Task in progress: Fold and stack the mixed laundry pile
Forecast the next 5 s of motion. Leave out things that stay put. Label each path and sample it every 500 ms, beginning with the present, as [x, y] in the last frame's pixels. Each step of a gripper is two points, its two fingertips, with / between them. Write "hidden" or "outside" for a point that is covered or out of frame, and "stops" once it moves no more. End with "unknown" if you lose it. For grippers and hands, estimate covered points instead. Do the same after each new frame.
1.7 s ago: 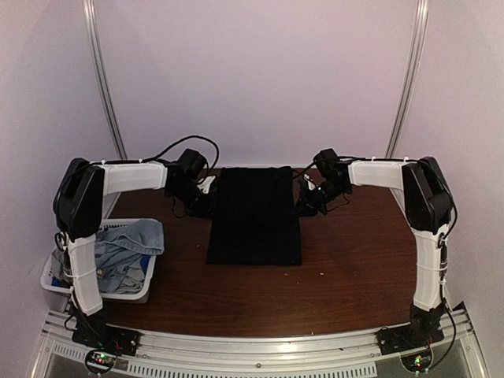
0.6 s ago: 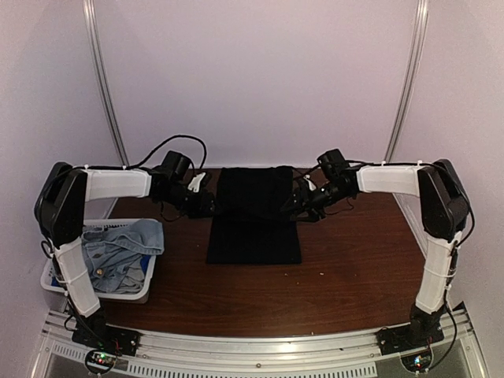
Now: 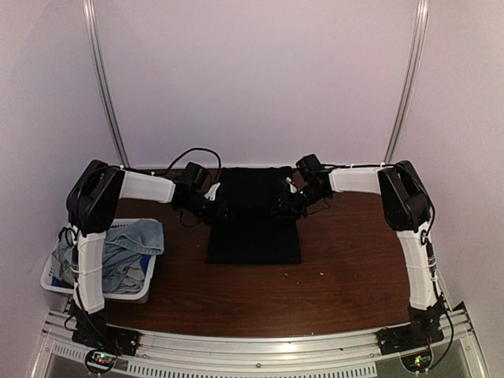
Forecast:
black t-shirt with blue logo: [254, 217] [254, 217] [254, 216] [254, 214] [254, 213] [254, 213] [254, 213] [252, 236] [253, 236] [254, 239] [255, 243]
robot's left gripper: [228, 222]/[236, 220] [216, 192]/[224, 190] [220, 212]/[228, 211] [213, 204]/[222, 202] [198, 244]/[209, 244] [200, 261]/[211, 261] [209, 259]/[210, 259] [203, 278]/[203, 278] [199, 251]/[199, 251] [212, 232]/[212, 232] [206, 239]/[206, 239]
robot's right gripper: [271, 214]/[277, 218] [280, 191]/[288, 195] [273, 211]/[280, 215] [284, 197]/[293, 202] [290, 238]/[302, 244] [294, 255]/[304, 260] [297, 258]/[297, 258] [304, 274]/[304, 274] [304, 244]/[304, 245] [290, 226]/[291, 227] [301, 239]/[301, 239]

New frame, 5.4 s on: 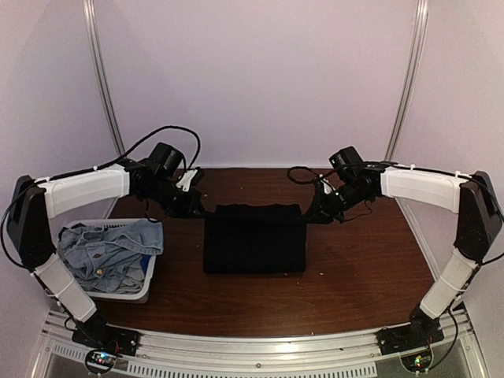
black t-shirt with blue logo: [255, 239] [256, 232] [257, 231] [263, 221] [264, 222] [264, 228] [267, 253] [269, 269] stops
robot's left gripper: [205, 216]/[205, 216] [217, 204]/[217, 204] [218, 205]/[218, 205] [222, 200]/[222, 200] [210, 188]/[226, 186] [231, 214]/[240, 215] [223, 267]/[231, 270] [211, 219]/[225, 225] [222, 226]/[232, 230] [228, 232]/[235, 235] [232, 229]/[232, 229]
robot's right gripper: [303, 221]/[304, 221] [299, 211]/[300, 211] [301, 208]/[301, 208] [302, 198]/[302, 198] [308, 183]/[319, 190] [278, 205]/[286, 210] [286, 256]/[295, 259] [312, 219]/[323, 221] [312, 232]/[323, 234] [308, 237]/[315, 238] [316, 230]/[316, 230]

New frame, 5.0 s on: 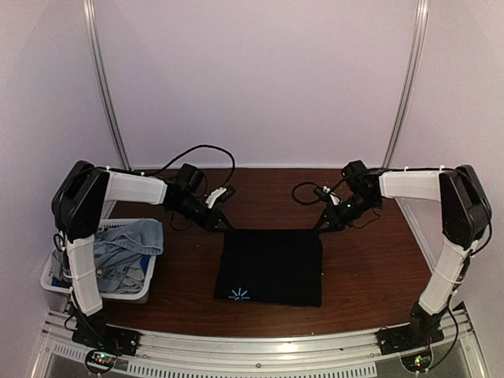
black t-shirt with blue logo: [270, 266] [277, 259] [280, 251] [282, 242] [283, 242] [283, 243] [283, 242] [283, 237] [283, 237] [277, 246] [270, 255]
robot's left gripper: [232, 230]/[232, 230] [235, 220]/[236, 220] [238, 220]/[238, 220] [234, 208]/[234, 208] [237, 217]/[239, 217] [228, 194]/[245, 197] [254, 224]/[268, 223] [235, 204]/[254, 212] [284, 229]/[292, 249] [246, 257]/[253, 275] [270, 278]/[272, 297]
robot's right gripper: [315, 231]/[315, 231] [326, 227]/[327, 227] [319, 221]/[319, 221] [320, 201]/[321, 201] [320, 219]/[321, 220] [313, 180]/[327, 188] [295, 213]/[303, 224] [314, 190]/[322, 201] [325, 224]/[335, 237] [327, 230]/[337, 242] [328, 238]/[338, 252]

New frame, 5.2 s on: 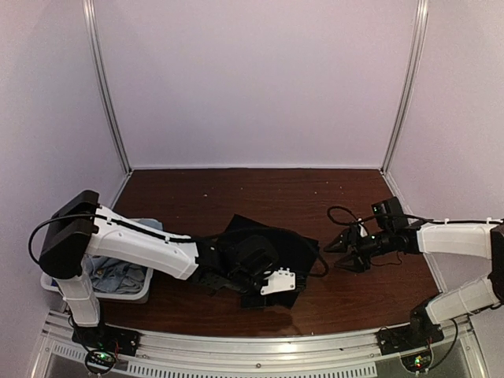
black t-shirt with blue logo: [267, 260] [267, 261] [267, 262] [266, 262] [267, 262] [295, 248] [353, 189] [320, 216] [270, 239] [268, 242] [269, 247]
robot's left gripper: [276, 288]/[276, 303] [290, 295]/[290, 303] [302, 291]/[302, 291] [309, 283]/[309, 283] [307, 285]/[307, 285] [289, 254]/[302, 287] [228, 217]/[253, 240] [196, 207]/[225, 224] [170, 199]/[201, 205] [218, 227]/[245, 234] [218, 248]/[237, 252]
robot's right gripper: [324, 250]/[334, 264] [321, 255]/[331, 272] [308, 258]/[320, 278] [302, 253]/[308, 268] [306, 245]/[310, 254] [324, 223]/[325, 224] [382, 137]/[383, 137] [289, 219]/[290, 219] [217, 221]/[232, 225] [273, 192]/[280, 197] [283, 251]/[292, 255]

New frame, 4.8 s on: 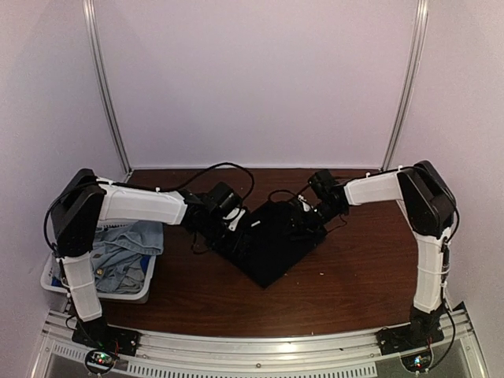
black t-shirt with blue logo: [268, 243] [272, 257] [272, 257] [272, 257] [271, 255] [269, 243] [266, 242] [262, 235] [260, 234] [256, 233] [230, 216]
robot's left gripper: [230, 249]/[250, 255] [209, 223]/[227, 225] [223, 227]/[237, 229] [230, 223]/[241, 224] [237, 223]/[237, 223] [226, 214]/[226, 214] [223, 222]/[223, 222] [216, 210]/[216, 210] [205, 202]/[222, 204] [241, 235]/[264, 245] [211, 212]/[235, 217]
robot's right gripper: [283, 236]/[291, 240] [287, 228]/[296, 234] [323, 235]/[335, 240] [317, 240]/[326, 245] [317, 236]/[318, 236] [315, 212]/[315, 212] [306, 219]/[306, 219] [304, 202]/[305, 202] [300, 201]/[315, 208] [313, 186]/[328, 195] [315, 193]/[330, 203]

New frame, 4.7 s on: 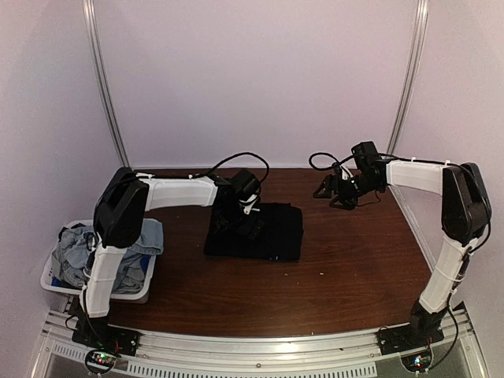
black t-shirt with blue logo: [254, 232] [209, 202] [175, 194] [166, 194] [166, 193] [170, 186] [172, 181] stops
light blue denim garment: [112, 252] [112, 252] [112, 252] [112, 252] [112, 252] [112, 252] [112, 252] [112, 252] [112, 253] [116, 207] [220, 149]
robot's left gripper: [232, 228]/[257, 238] [188, 201]/[212, 204] [154, 195]/[174, 196] [139, 191]/[161, 194] [141, 224]/[164, 226] [150, 209]/[172, 209] [141, 193]/[165, 194] [93, 223]/[123, 221] [83, 265]/[115, 263] [101, 189]/[103, 189] [214, 69]/[215, 68]
robot's right gripper: [314, 196]/[330, 205] [316, 197]/[331, 206] [318, 195]/[334, 205] [320, 197]/[335, 206] [319, 197]/[335, 206] [319, 196]/[335, 206] [320, 197]/[336, 206] [316, 186]/[331, 196] [313, 188]/[328, 197] [313, 188]/[328, 198] [322, 170]/[336, 181]

